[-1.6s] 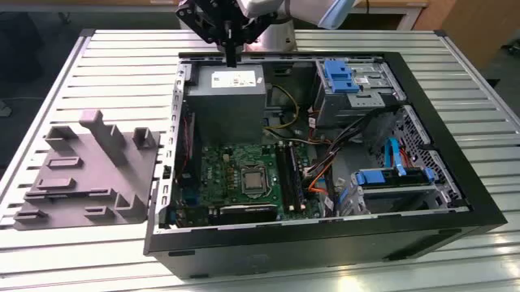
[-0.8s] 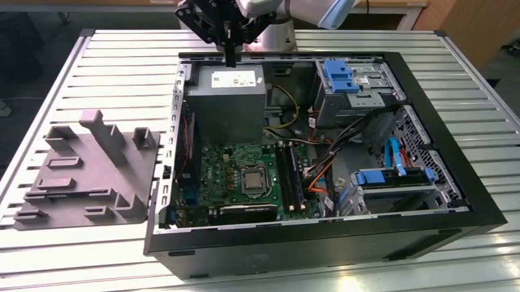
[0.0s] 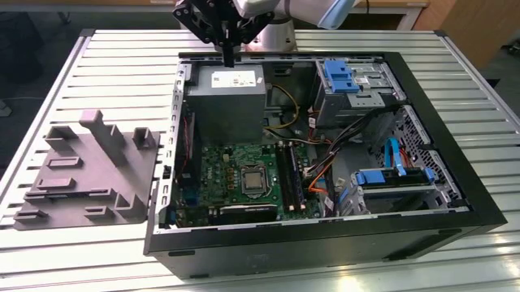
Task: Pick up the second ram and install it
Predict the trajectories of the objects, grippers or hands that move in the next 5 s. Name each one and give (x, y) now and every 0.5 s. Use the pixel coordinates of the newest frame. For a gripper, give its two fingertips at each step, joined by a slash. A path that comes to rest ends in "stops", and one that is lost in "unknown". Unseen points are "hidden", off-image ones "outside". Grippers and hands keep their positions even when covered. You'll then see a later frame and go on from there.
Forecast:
gripper: (230, 62)/(229, 62) (228, 62)/(228, 62) (227, 62)/(226, 62) (225, 62)/(225, 62) (224, 62)/(223, 62) (223, 62)/(222, 62) (222, 62)/(221, 62) stops

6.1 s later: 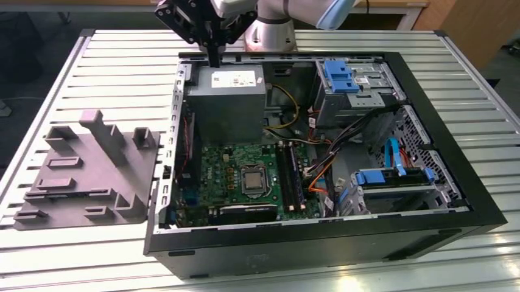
gripper: (216, 62)/(215, 62) (215, 62)/(215, 62) (214, 62)/(214, 62) (214, 62)/(213, 62) (213, 62)/(213, 62) (212, 62)/(212, 62) (212, 62)/(211, 62) (210, 62)/(210, 62) (208, 62)/(208, 62) stops

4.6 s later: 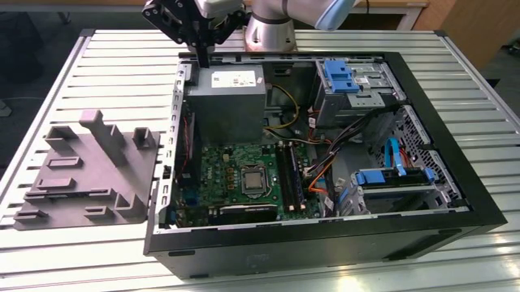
gripper: (206, 62)/(205, 62) (204, 62)/(204, 62) (203, 62)/(202, 62) (202, 62)/(201, 62) (201, 63)/(200, 63) (200, 63)/(199, 63) (199, 63)/(199, 63) (199, 63)/(198, 63) stops

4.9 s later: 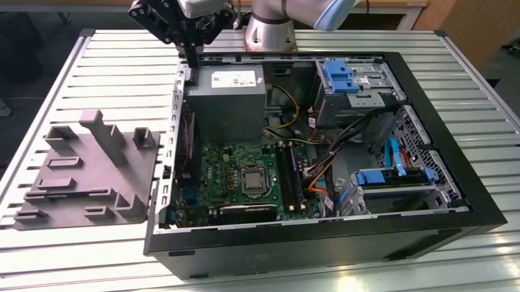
gripper: (195, 63)/(195, 63) (194, 63)/(193, 63) (192, 63)/(192, 63) (191, 63)/(190, 63) (189, 63)/(189, 63) (188, 63)/(187, 63) (187, 63)/(186, 63) stops

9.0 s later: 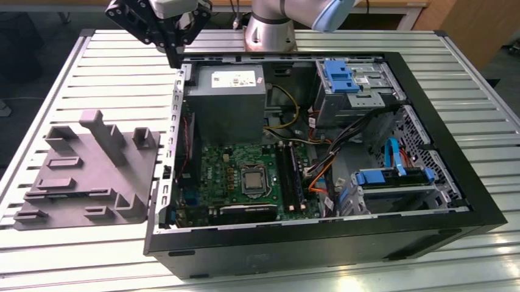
gripper: (177, 63)/(177, 63) (176, 63)/(176, 63) (176, 63)/(175, 63) (175, 63)/(174, 63) (173, 63)/(173, 63) (172, 63)/(172, 63) (171, 63)/(171, 63) (169, 63)/(169, 63) stops

